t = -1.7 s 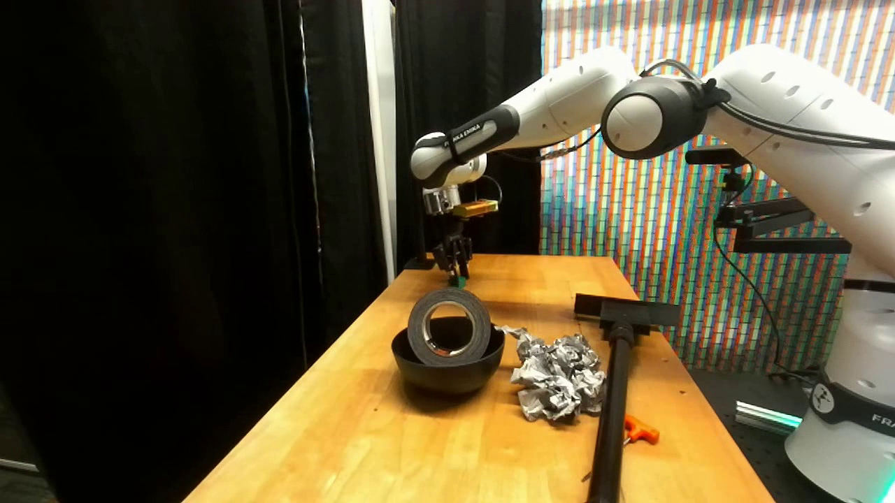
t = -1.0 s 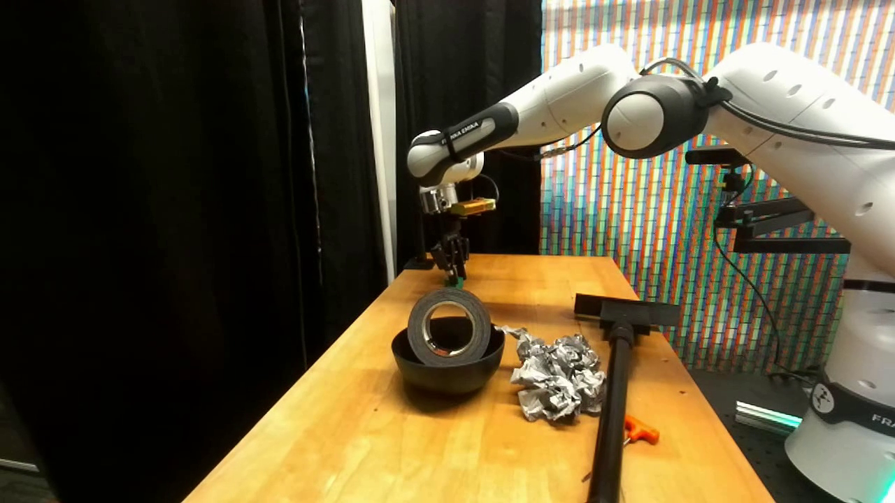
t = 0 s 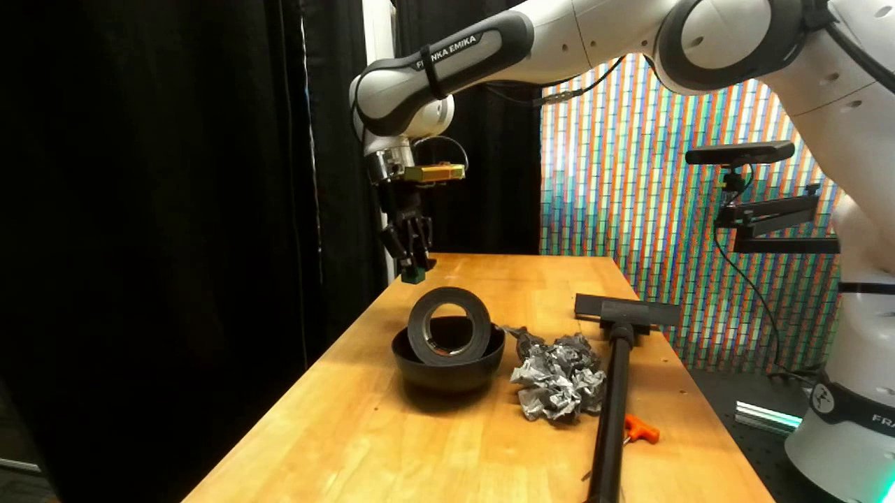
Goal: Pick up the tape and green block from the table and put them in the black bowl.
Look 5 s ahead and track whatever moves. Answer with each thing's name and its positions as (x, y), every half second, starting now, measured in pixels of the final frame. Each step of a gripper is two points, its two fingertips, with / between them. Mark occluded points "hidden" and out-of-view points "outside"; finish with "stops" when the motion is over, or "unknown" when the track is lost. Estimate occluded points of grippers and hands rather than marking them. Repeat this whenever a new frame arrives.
green block: (413, 274) (412, 262) (423, 262) (438, 274) (451, 291) (463, 308) (475, 321) (473, 325) (455, 321) (450, 320) hidden
gripper: (426, 271)/(416, 277) (421, 259)/(410, 265) (435, 255)/(424, 261) (456, 271)/(445, 278) (463, 285)/(452, 294) (476, 301)/(466, 310) (492, 315)/(482, 325) (489, 317)/(480, 327) (463, 308)/(453, 319) (465, 311)/(456, 321) (468, 313)/(458, 325)

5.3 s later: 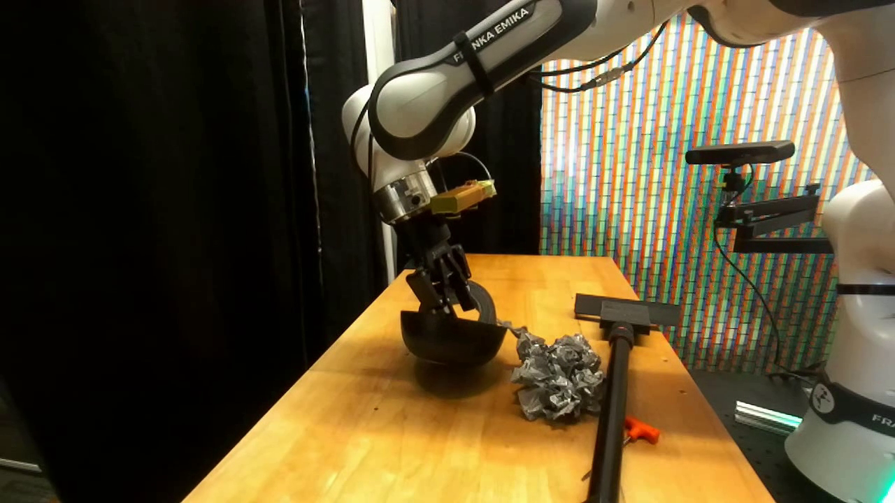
black bowl: (453, 338) (453, 337) (453, 337) (453, 337) (452, 338) (450, 340) (449, 341) (446, 349) (443, 356) stops
gripper: (470, 309)/(456, 326) (469, 309)/(456, 325) (469, 309)/(456, 325) (471, 300)/(451, 325) (467, 287)/(446, 314) (460, 285)/(437, 314) (459, 284)/(436, 314) (460, 287)/(439, 318) (456, 301)/(440, 342) (453, 297)/(438, 337) (442, 274)/(424, 311)

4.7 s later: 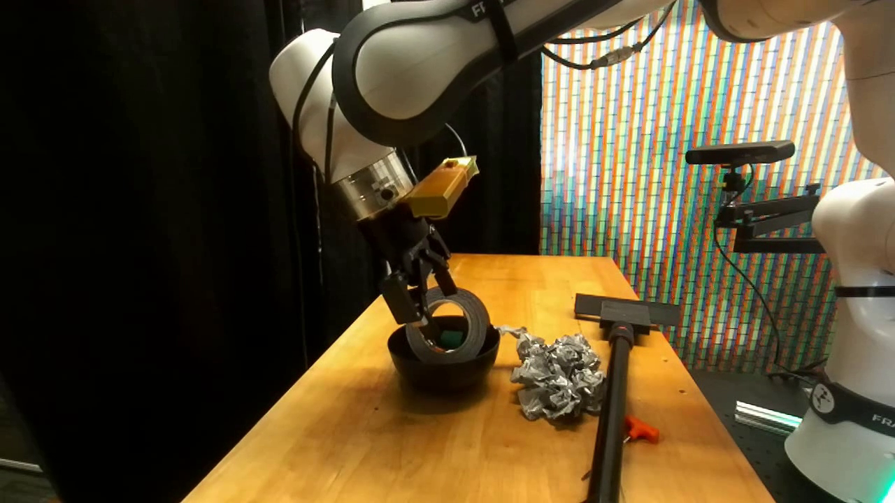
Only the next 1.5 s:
gripper: (451, 294)/(435, 334) (437, 248)/(416, 280) (463, 215)/(438, 236) (480, 220)/(454, 240)

